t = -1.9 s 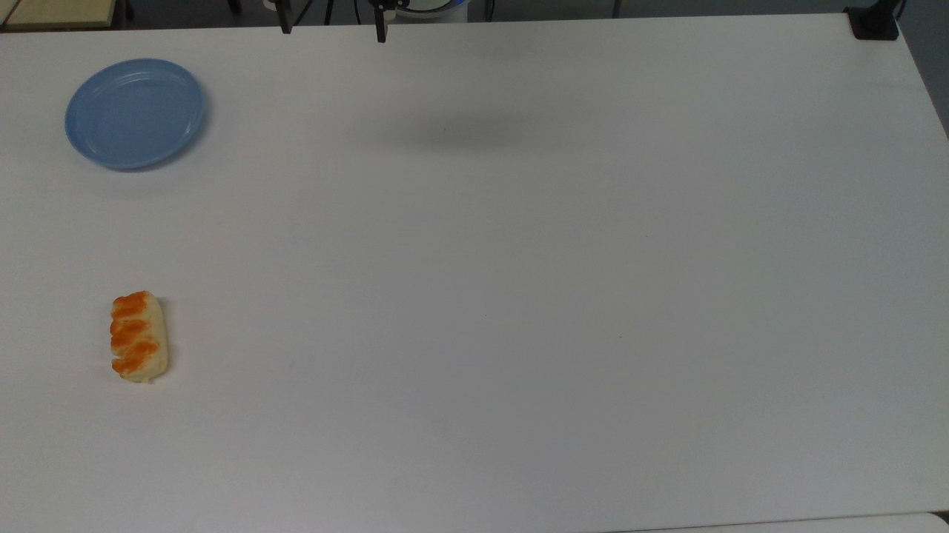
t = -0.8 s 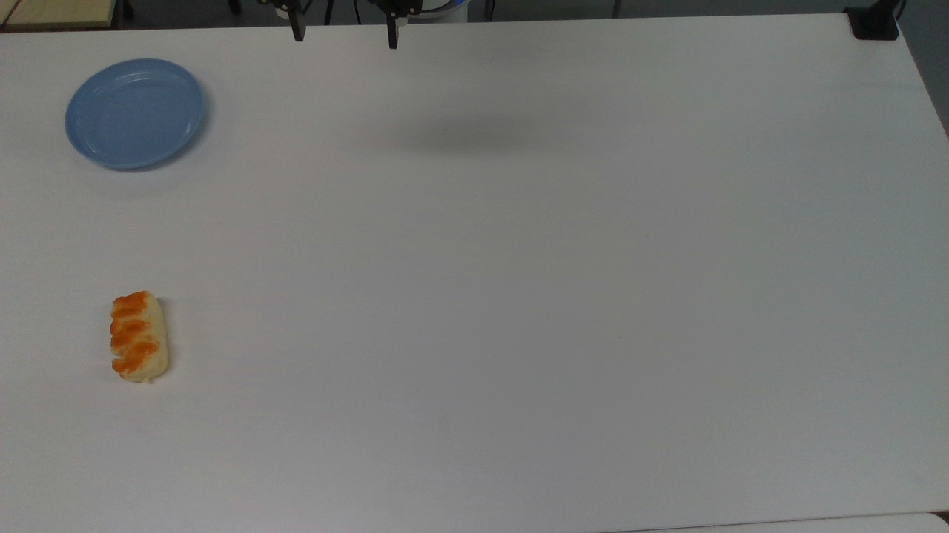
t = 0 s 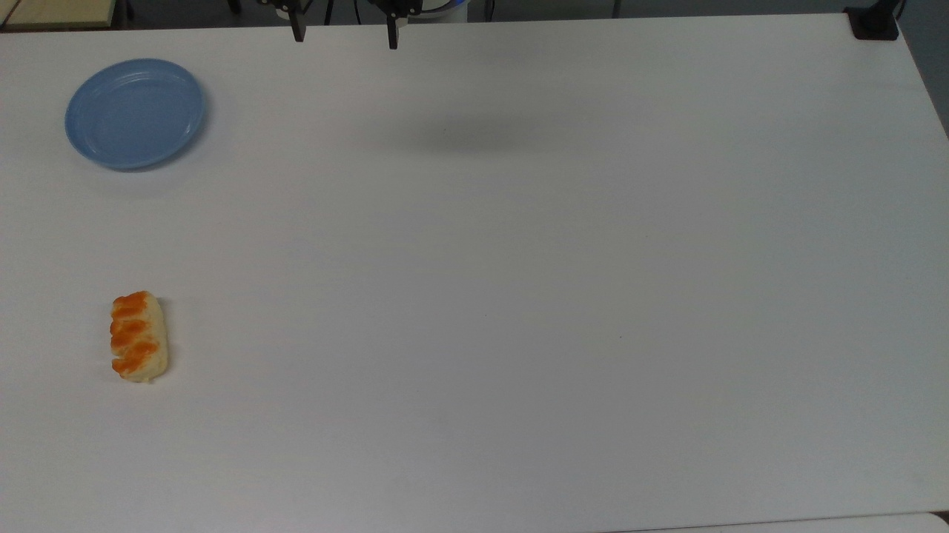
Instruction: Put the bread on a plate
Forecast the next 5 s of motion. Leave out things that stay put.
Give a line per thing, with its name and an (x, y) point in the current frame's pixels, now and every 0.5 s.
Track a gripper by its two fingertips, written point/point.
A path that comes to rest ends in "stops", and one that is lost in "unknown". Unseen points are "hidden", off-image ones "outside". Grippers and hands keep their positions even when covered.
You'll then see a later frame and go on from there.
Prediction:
gripper: (303, 36)/(387, 42) (303, 37)/(387, 42) (303, 37)/(387, 43) (301, 37)/(385, 43) (299, 39)/(383, 44) (295, 40)/(379, 46) (257, 67)/(339, 78) (142, 126)/(223, 144) (113, 209)/(191, 225) (114, 273)/(189, 286) (98, 294)/(170, 309)

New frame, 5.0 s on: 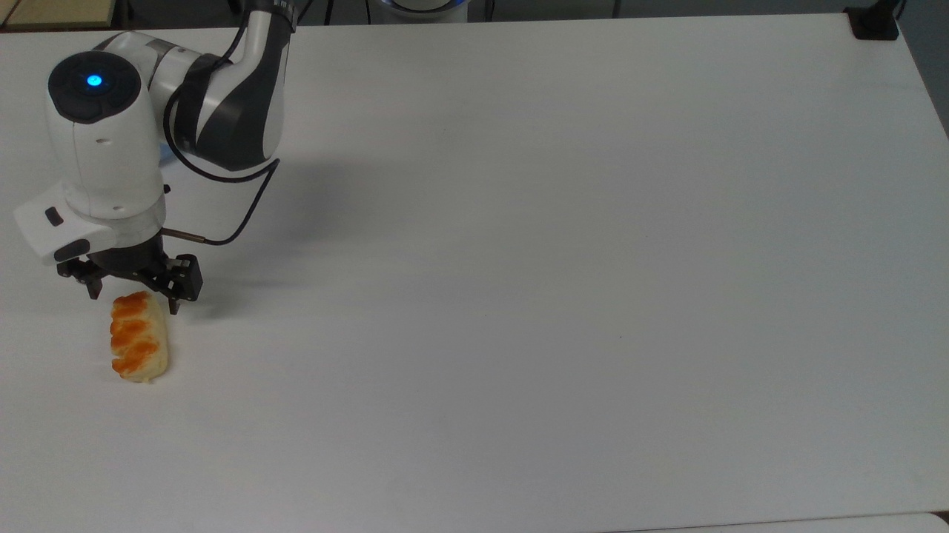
toasted bread piece: (139, 336) (139, 336) (139, 336) (134, 339) (125, 322) (136, 215) (127, 106) (108, 83) (103, 92) (111, 107) (119, 114)
gripper: (98, 294)/(170, 309) (107, 307)/(178, 320) (102, 308)/(165, 320) (115, 316)/(149, 323) (102, 306)/(133, 313) (120, 198)/(152, 206) (127, 61)/(152, 68) (111, 59)/(134, 67) (97, 68)/(120, 77) (109, 88)/(131, 98) (94, 85)/(148, 106)

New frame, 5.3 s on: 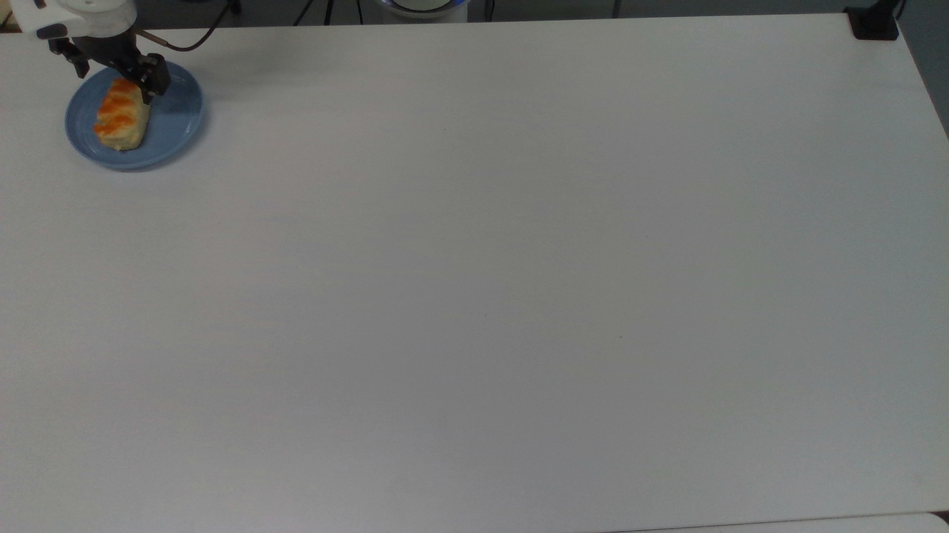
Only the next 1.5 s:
gripper: (88, 81)/(148, 105) (102, 33)/(164, 59) (222, 12)/(292, 35) (323, 45)/(406, 57)

